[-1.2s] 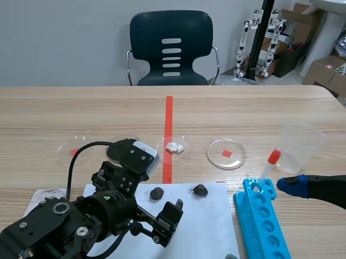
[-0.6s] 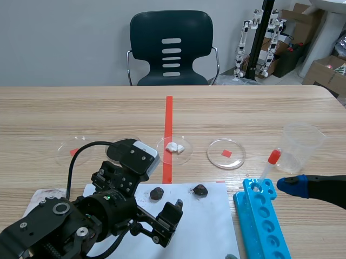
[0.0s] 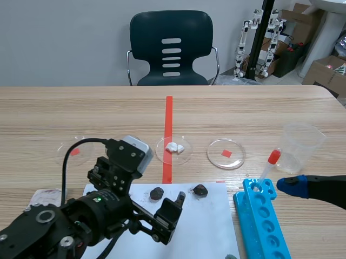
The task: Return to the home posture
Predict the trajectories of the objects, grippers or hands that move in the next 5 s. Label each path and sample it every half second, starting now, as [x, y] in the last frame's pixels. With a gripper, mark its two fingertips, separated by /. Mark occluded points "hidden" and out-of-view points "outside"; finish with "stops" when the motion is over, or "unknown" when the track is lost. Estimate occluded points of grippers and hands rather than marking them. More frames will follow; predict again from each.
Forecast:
robot's left gripper: [140, 172]/[178, 193] [78, 149]/[123, 171] [44, 143]/[99, 174] [40, 168]/[96, 208] [39, 173]/[96, 215] [40, 168]/[97, 209] stops

